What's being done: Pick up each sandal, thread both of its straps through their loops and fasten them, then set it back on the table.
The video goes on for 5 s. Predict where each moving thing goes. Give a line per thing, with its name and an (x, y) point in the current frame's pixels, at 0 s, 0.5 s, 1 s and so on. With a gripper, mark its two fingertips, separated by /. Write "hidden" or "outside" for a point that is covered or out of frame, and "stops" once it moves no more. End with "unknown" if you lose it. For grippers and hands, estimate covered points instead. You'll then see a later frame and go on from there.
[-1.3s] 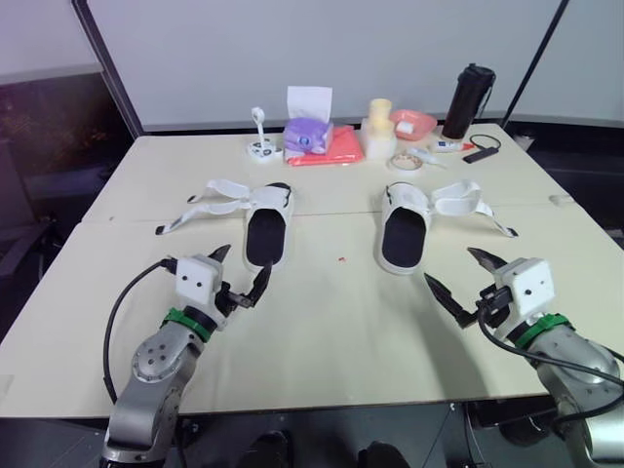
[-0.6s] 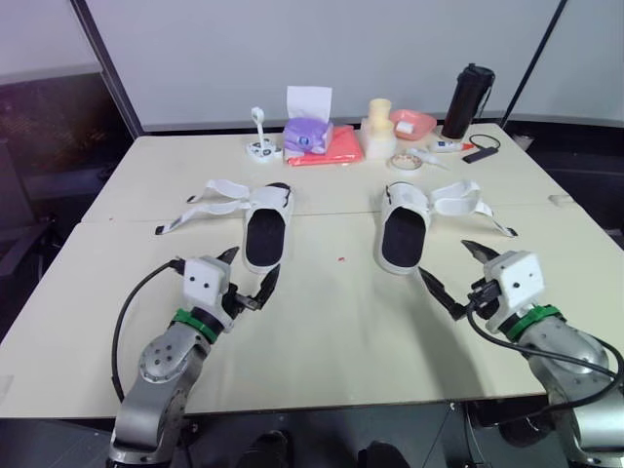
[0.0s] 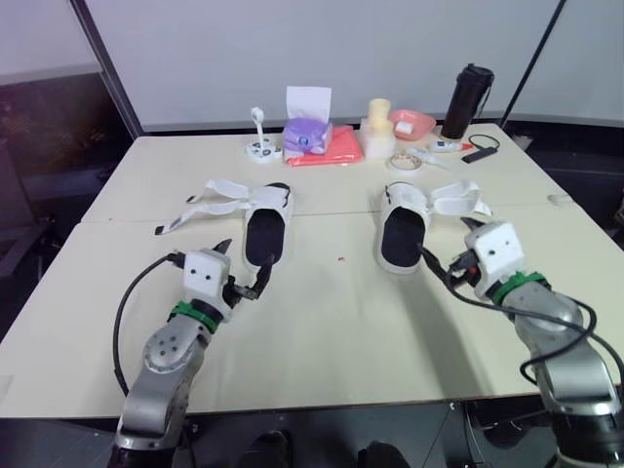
white sandal with black insole: (405, 227) (400, 226) (396, 224) (390, 233) (381, 281) (378, 295) (376, 284) (374, 291) (374, 298) (376, 299) (380, 299)
left gripper: (232, 239)/(274, 254) (229, 237)/(270, 253) (226, 235)/(267, 251) (227, 232)/(267, 249) (242, 228)/(279, 246) (244, 228)/(281, 247) (246, 227)/(284, 245) (262, 236)/(296, 259) (280, 245)/(306, 273) (299, 252)/(309, 273) (315, 272)/(315, 275)
right gripper: (417, 244)/(460, 217) (401, 233)/(428, 206) (385, 222)/(396, 194) (370, 220)/(368, 195) (361, 253)/(358, 249) (357, 280)/(354, 277) (358, 273)/(355, 270) (374, 280)/(367, 262) (387, 287)/(382, 253) (392, 290)/(405, 244) (401, 291)/(422, 254)

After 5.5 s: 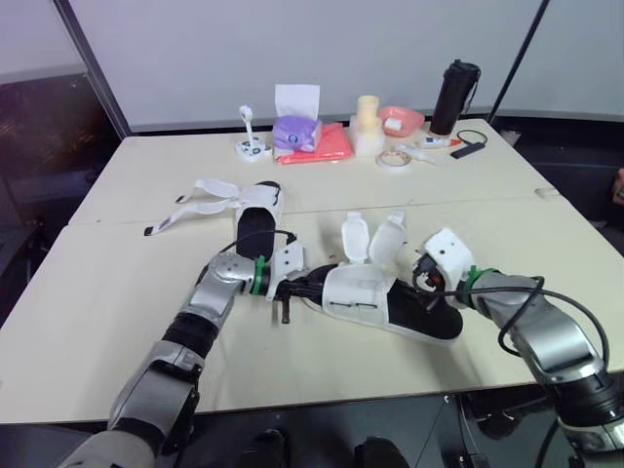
white sandal with black insole: (379, 298) (379, 290) (379, 290) (379, 290) (380, 290) (383, 294) (390, 302) (395, 309) (395, 311) (387, 289) (384, 281)
left gripper: (332, 288)/(332, 292) (340, 299)/(339, 304) (340, 298)/(340, 302) (341, 297)/(341, 301) (341, 297)/(341, 301) (341, 296)/(341, 300) (343, 294)/(343, 298) (344, 292)/(344, 296) (347, 292)/(347, 296) stops
right gripper: (396, 283)/(415, 252) (392, 275)/(409, 244) (402, 261)/(428, 231) (388, 240)/(402, 228) (353, 211)/(356, 212) (341, 225)/(343, 226) (346, 268)/(349, 267) (355, 325)/(353, 309) (397, 380)/(388, 334) (396, 352)/(398, 311) (389, 347)/(395, 313)

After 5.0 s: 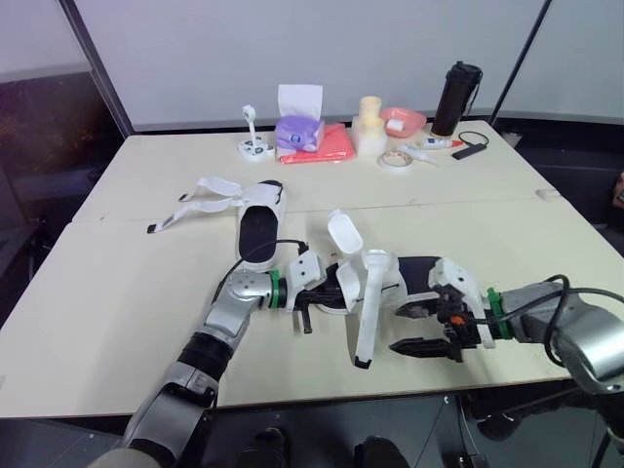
white sandal with black insole: (384, 281) (384, 281) (384, 281) (384, 281) (384, 281) (384, 281) (384, 281) (384, 281) (384, 281) (390, 282) (396, 285)
right gripper: (389, 347)/(395, 313) (364, 356)/(373, 329) (355, 343)/(360, 335) (365, 296)/(368, 295) (376, 265)/(377, 263) (377, 262)/(379, 260) (377, 264)/(379, 262) (374, 266)/(376, 264) (372, 268)/(374, 266) (375, 270)/(377, 268) (378, 277)/(380, 275)

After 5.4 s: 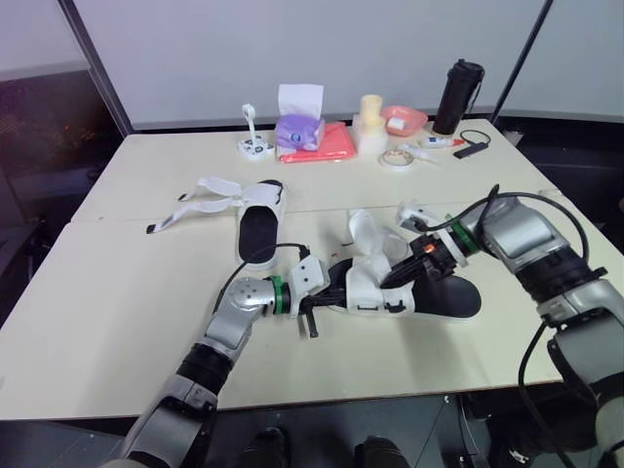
right gripper: (380, 287)/(382, 285) (382, 284)/(384, 282) (383, 280)/(385, 278) (397, 294)/(401, 281) (411, 309)/(417, 284) (413, 319)/(421, 290) (397, 322)/(404, 302) (381, 325)/(388, 314) (390, 352)/(394, 349) (406, 398)/(408, 392) (395, 353)/(397, 347)

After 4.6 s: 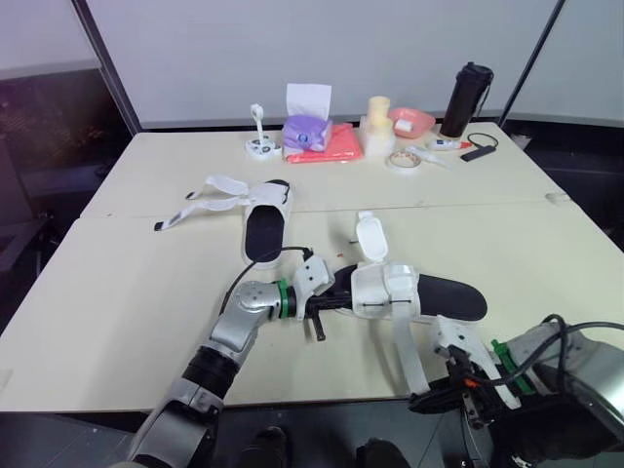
right gripper: (409, 408)/(410, 401) (392, 339)/(394, 334) (381, 294)/(387, 287) (379, 283)/(394, 270) (376, 272)/(401, 254) (390, 249)/(417, 235) (393, 236)/(420, 224) (389, 230)/(414, 219) (385, 224)/(409, 214) (347, 249)/(353, 248) (330, 237)/(333, 237)

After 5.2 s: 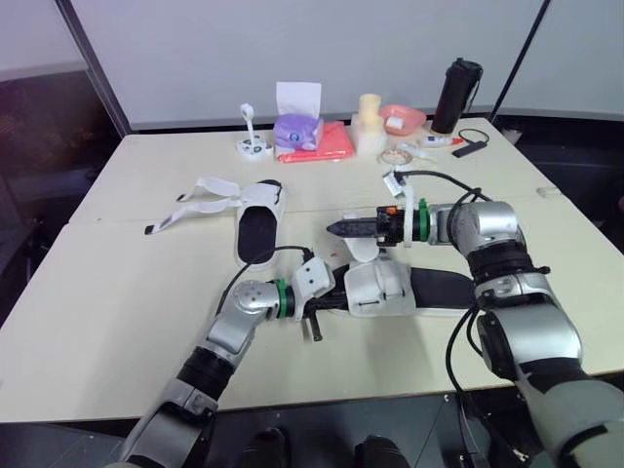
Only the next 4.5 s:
right gripper: (326, 228)/(329, 229) (327, 206)/(330, 207) (332, 197)/(335, 198) (348, 285)/(353, 280) (375, 365)/(374, 330) (388, 380)/(389, 332) (387, 353)/(398, 318) (383, 333)/(388, 324) (359, 282)/(362, 281) (354, 273)/(357, 272)

